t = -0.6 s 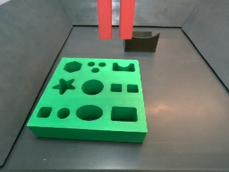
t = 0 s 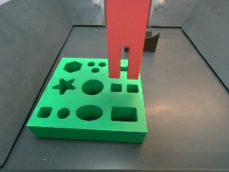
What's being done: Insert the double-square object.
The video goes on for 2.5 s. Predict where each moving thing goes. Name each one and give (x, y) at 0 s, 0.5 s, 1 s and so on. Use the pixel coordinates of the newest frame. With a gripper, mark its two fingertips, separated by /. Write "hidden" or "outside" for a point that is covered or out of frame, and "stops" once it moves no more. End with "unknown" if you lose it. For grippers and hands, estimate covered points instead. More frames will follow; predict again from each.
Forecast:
red double-square peg: (126, 33) (125, 49) (129, 53) (130, 54) (128, 65) (130, 74)
robot gripper: (104, 25)/(149, 27) (105, 42)/(146, 45) (110, 47)/(150, 49) (110, 47)/(150, 49) (109, 58)/(147, 59) (113, 68)/(147, 68)

